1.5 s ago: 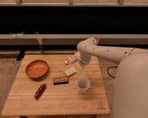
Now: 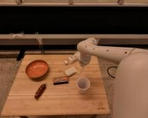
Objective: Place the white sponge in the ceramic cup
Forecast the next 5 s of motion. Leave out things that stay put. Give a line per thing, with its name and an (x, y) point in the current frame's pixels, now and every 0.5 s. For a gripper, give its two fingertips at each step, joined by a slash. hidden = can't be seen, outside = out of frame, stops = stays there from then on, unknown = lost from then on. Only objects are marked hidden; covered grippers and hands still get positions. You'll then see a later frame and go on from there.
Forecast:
white sponge: (71, 71) (71, 71) (71, 71) (71, 71) (71, 71) (71, 72) (70, 72) (67, 73) (66, 69) hidden hidden
robot's right gripper: (78, 74)/(86, 64) (78, 74)/(86, 64) (77, 75)/(84, 63) (76, 74)/(76, 62) (75, 75)/(74, 63) (74, 78)/(72, 67) (73, 79)/(71, 68) (71, 77)/(69, 70) (71, 71)/(70, 69) (74, 67)/(74, 66) (79, 63)/(79, 62)

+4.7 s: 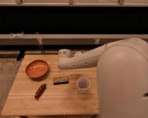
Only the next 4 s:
white sponge: hidden hidden hidden (79, 69) (79, 73) (79, 78) (80, 80) (80, 81) (80, 83)
robot's right gripper: (76, 65)/(76, 64) (80, 61)/(80, 60) (83, 64)/(83, 63) (85, 71)/(85, 70) (86, 75)/(86, 74) (84, 81)/(84, 80) (86, 85)/(87, 79) (85, 90)/(87, 75) (85, 90)/(87, 75)

